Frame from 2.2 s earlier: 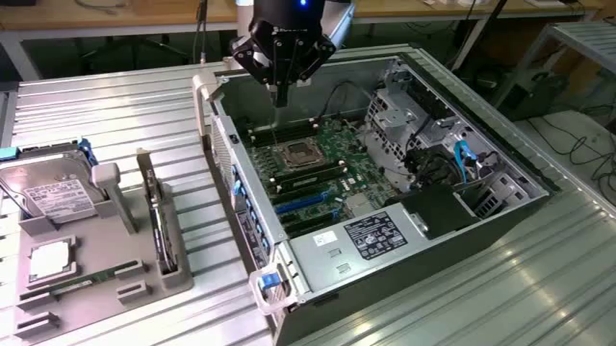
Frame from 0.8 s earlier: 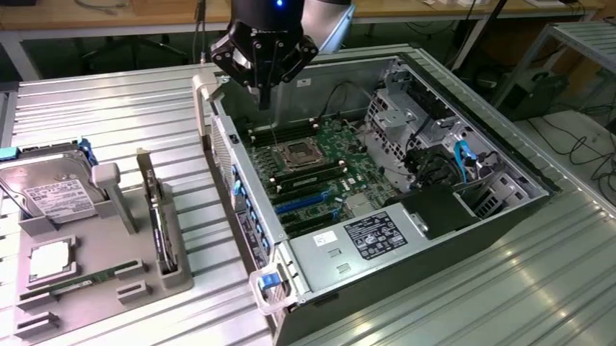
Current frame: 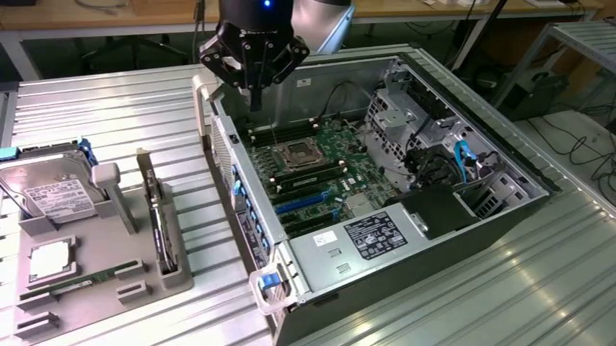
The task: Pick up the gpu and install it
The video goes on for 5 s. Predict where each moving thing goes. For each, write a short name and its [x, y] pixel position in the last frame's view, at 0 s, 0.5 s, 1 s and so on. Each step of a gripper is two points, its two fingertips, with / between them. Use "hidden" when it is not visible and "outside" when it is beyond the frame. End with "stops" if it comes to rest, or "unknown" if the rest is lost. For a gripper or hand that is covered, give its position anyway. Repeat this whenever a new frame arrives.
gripper: [254, 107]/[253, 107] [249, 108]/[249, 108] [245, 108]/[244, 108] [240, 109]/[240, 109] [237, 110]/[236, 110] [233, 110]/[233, 110] [230, 111]/[229, 111] [226, 112]/[225, 112] [222, 112]/[222, 112] [217, 113]/[216, 114] [213, 114]/[212, 114]

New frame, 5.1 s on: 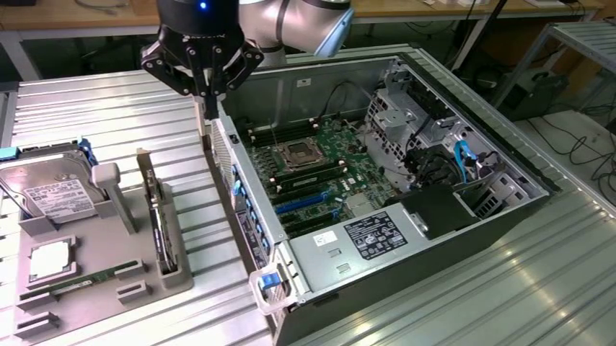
gripper: [212, 114]/[211, 114] [207, 115]/[207, 115] [201, 117]/[200, 117] [195, 119]/[195, 119] [188, 124]/[187, 124] [180, 127]/[179, 127] [172, 130]/[172, 131] [164, 134]/[163, 134] [157, 136]/[157, 136] [150, 138]/[149, 138] [140, 140]/[139, 140]

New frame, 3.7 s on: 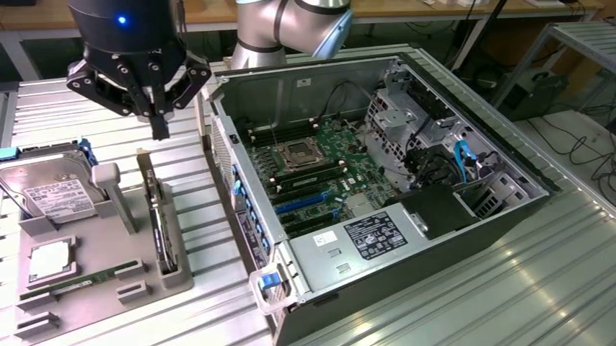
gripper: [161, 134]/[161, 134] [155, 136]/[154, 137] [145, 139]/[144, 139] [136, 141]/[136, 141] [129, 142]/[128, 142] [127, 143]/[126, 143] [127, 143]/[126, 143] [127, 143]/[126, 143] [138, 141]/[115, 145] [152, 138]/[99, 147] [157, 142]/[97, 152]

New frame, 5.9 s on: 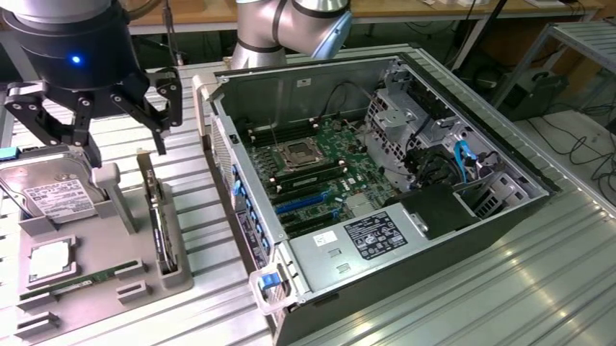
gripper: [159, 152]/[102, 163] [161, 158]/[104, 169] [163, 165]/[108, 176] [165, 172]/[110, 183] [167, 178]/[113, 190] [170, 189]/[118, 201] [172, 198]/[121, 210] [173, 202]/[124, 214] [175, 207]/[126, 219] [176, 213]/[128, 225] [177, 217]/[129, 229]

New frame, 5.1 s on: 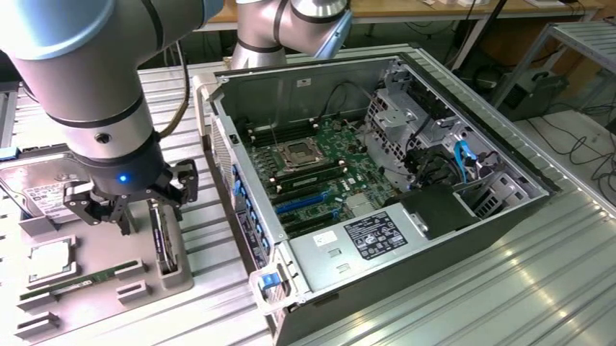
gripper: [177, 218]/[130, 230] [178, 221]/[131, 234] [178, 224]/[133, 237] [179, 226]/[134, 239] [179, 227]/[135, 242] [180, 230]/[136, 243] [180, 230]/[136, 243] [180, 229]/[136, 242] [179, 229]/[136, 242] [175, 231]/[141, 241] [177, 230]/[143, 240]

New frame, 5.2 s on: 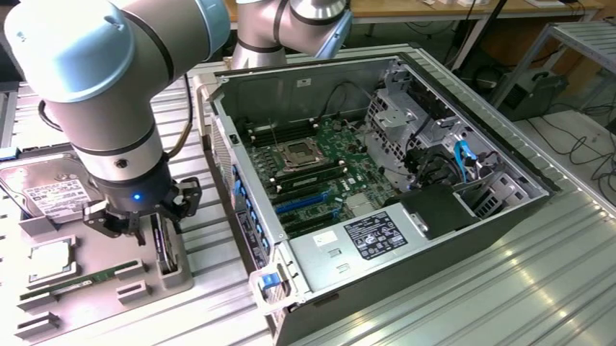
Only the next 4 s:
slim graphics card: [159, 217] [159, 217] [159, 217] [159, 217] [159, 217] [158, 216] [156, 212] [153, 207] [150, 202]
gripper: [177, 231]/[144, 240] [172, 233]/[151, 239] [169, 234]/[156, 238] [169, 234]/[157, 237] [169, 234]/[157, 237] [169, 232]/[156, 236] [167, 228]/[154, 231] [165, 222]/[152, 226] [163, 217]/[149, 221]

